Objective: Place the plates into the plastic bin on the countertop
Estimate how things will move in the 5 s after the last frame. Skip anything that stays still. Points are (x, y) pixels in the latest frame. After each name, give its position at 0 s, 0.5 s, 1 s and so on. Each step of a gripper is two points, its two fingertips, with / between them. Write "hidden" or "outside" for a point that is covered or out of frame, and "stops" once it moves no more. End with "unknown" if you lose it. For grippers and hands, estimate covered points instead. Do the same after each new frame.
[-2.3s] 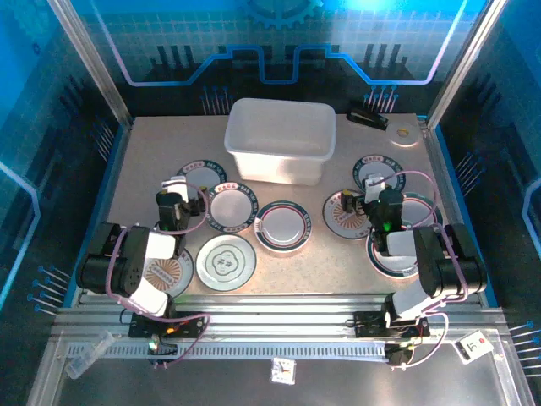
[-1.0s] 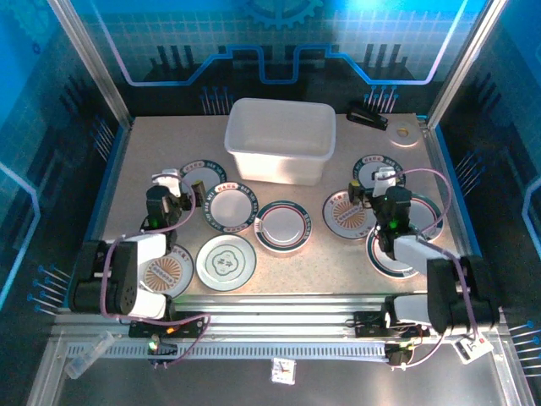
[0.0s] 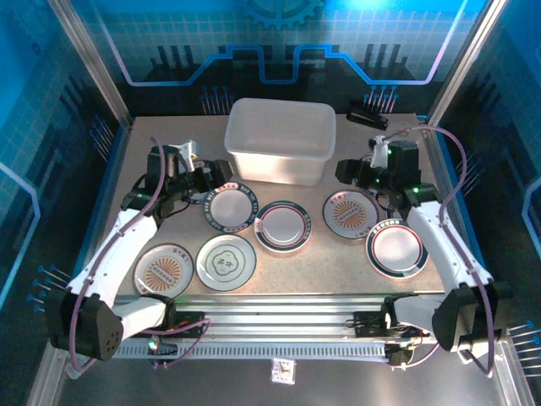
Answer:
robot's left gripper: (206, 177)/(229, 169) (226, 182)/(251, 175) (233, 177)/(258, 171) (223, 180)/(250, 174) (218, 184)/(246, 179) (210, 183)/(237, 177) (208, 190)/(236, 184) (208, 196)/(235, 190) stops
robot's right gripper: (339, 167)/(362, 170) (325, 135)/(348, 140) (316, 141)/(339, 143) (322, 151)/(345, 152) (332, 143)/(355, 145) (325, 182)/(344, 181) (311, 213)/(323, 213) (305, 222)/(317, 223) (305, 226)/(316, 227) (303, 224)/(313, 225) (304, 225)/(310, 225)

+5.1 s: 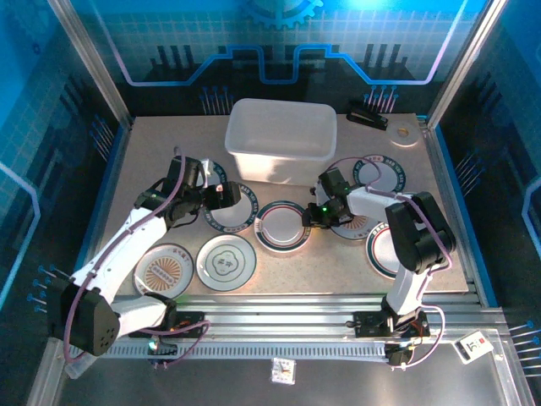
translucent plastic bin: (281, 141) (281, 141) (281, 141) (281, 141) (281, 141) (281, 141) (283, 143) (294, 151) (296, 155) stops
plate with green and red rings: (282, 226) (281, 225) (288, 218) (295, 211) (300, 189) (297, 126) (289, 115) (287, 115) (289, 126) (282, 136) (277, 142)
robot's left gripper: (209, 199)/(236, 194) (207, 199)/(235, 193) (205, 198)/(233, 192) (201, 169)/(230, 162) (208, 143)/(236, 136) (218, 141)/(235, 136) (232, 150)/(242, 147) (243, 157)/(251, 154) (241, 168)/(251, 163) (241, 173)/(256, 165) (234, 167)/(254, 160)
robot's right gripper: (304, 224)/(310, 225) (306, 221)/(308, 222) (310, 220)/(311, 220) (319, 214)/(319, 214) (329, 189)/(330, 189) (324, 126)/(324, 127) (314, 123)/(314, 124) (312, 121)/(312, 121) (315, 134)/(315, 134) (307, 142)/(308, 143) (301, 146)/(302, 146)

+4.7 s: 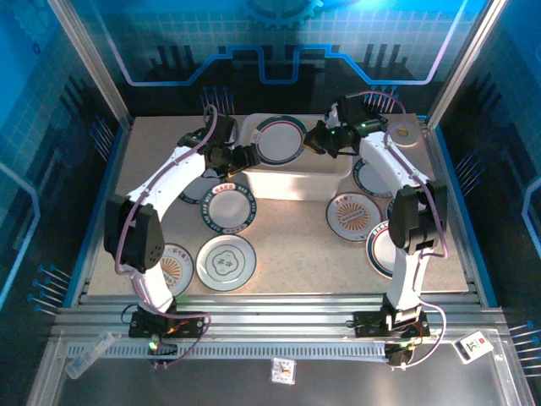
plate with green and red rings: (279, 140) (278, 145) (279, 154) (280, 164) (279, 168) stops
robot's left gripper: (236, 172)/(255, 164) (234, 164)/(255, 159) (240, 163)/(261, 160) (242, 163)/(263, 161) (243, 164)/(264, 162) (239, 160)/(261, 158) (208, 171)/(233, 168) (194, 214)/(219, 207) (195, 222)/(219, 214) (196, 217)/(215, 209) (203, 217)/(216, 211)
robot's right gripper: (304, 144)/(304, 144) (301, 148)/(302, 149) (299, 154)/(299, 154) (298, 166)/(298, 167) (294, 167)/(302, 171) (291, 154)/(312, 162) (296, 140)/(322, 147) (295, 169)/(323, 175) (294, 179)/(323, 184) (297, 183)/(326, 187) (298, 187)/(327, 191)

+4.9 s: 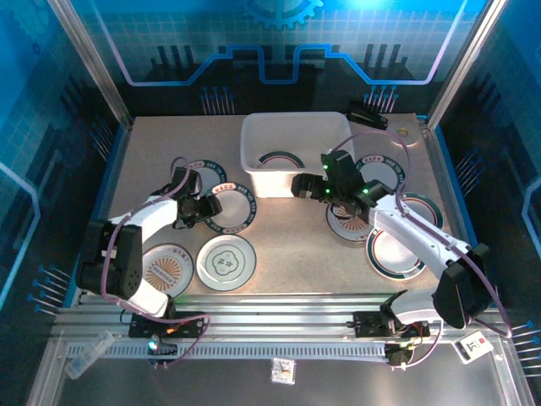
plate with green lettered rim: (228, 208) (232, 208) (234, 207) (234, 205) (231, 205) (227, 204) (220, 196) (207, 171) (210, 145) (237, 142) (254, 144)
robot's left gripper: (201, 217)/(217, 210) (206, 217)/(215, 213) (209, 214)/(212, 212) (211, 209)/(212, 208) (209, 207)/(209, 207) (204, 205)/(204, 204) (199, 201)/(199, 201) (179, 176)/(179, 176) (180, 151)/(181, 151) (211, 147)/(211, 147) (226, 148)/(226, 148)
robot's right gripper: (298, 185)/(326, 189) (301, 186)/(329, 191) (303, 188)/(332, 193) (305, 186)/(334, 192) (306, 185)/(334, 191) (306, 185)/(334, 191) (304, 186)/(332, 192) (294, 175)/(321, 179) (295, 166)/(320, 169) (301, 153)/(320, 158) (298, 154)/(313, 159)

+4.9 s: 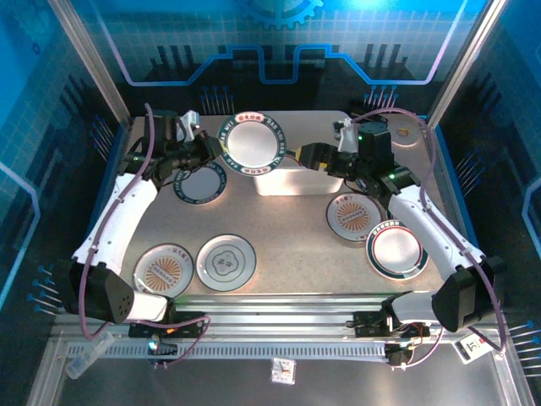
plate with green lettered rim: (252, 144) (264, 145) (270, 146) (272, 146) (281, 144) (288, 141) (288, 140) (283, 153) (282, 161) (282, 165) (281, 168)
robot's left gripper: (223, 148)/(224, 148) (235, 149)/(235, 149) (241, 150)/(241, 150) (238, 154)/(244, 150) (225, 155)/(245, 147) (196, 149)/(221, 137) (195, 169)/(219, 157) (197, 176)/(221, 164) (197, 179)/(221, 168) (193, 186)/(218, 173) (184, 188)/(209, 175)
robot's right gripper: (298, 154)/(314, 159) (296, 152)/(308, 157) (297, 152)/(300, 154) (297, 153)/(298, 154) (306, 155)/(306, 155) (317, 137)/(318, 138) (312, 139)/(312, 139) (304, 150)/(304, 151) (300, 157)/(301, 157) (296, 157)/(304, 160) (296, 144)/(315, 150)

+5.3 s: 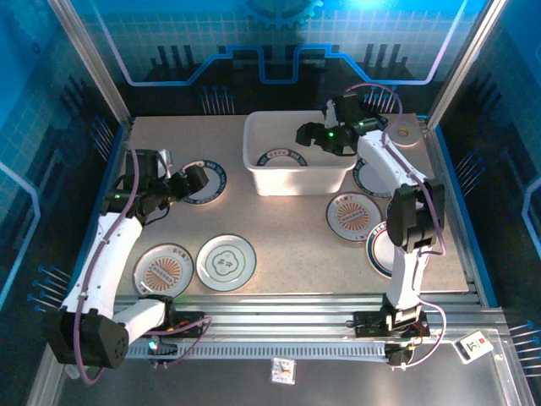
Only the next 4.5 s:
plate with green lettered rim: (200, 182) (200, 182) (200, 182) (200, 182) (200, 182) (200, 182) (201, 180) (202, 177) (200, 168) (196, 151)
robot's left gripper: (178, 192)/(203, 178) (162, 200)/(186, 182) (160, 210)/(181, 190) (171, 215)/(188, 196) (178, 205)/(191, 189) (183, 204)/(192, 192) (186, 201)/(190, 196) (186, 191)/(186, 190) (181, 182)/(181, 182) (175, 171)/(175, 170)
robot's right gripper: (299, 140)/(321, 146) (309, 133)/(334, 137) (298, 168)/(322, 170) (298, 175)/(322, 177) (301, 182)/(324, 184) (301, 179)/(324, 182) (302, 181)/(325, 184) (307, 180)/(331, 182) (313, 181)/(337, 183) (303, 178)/(324, 180)

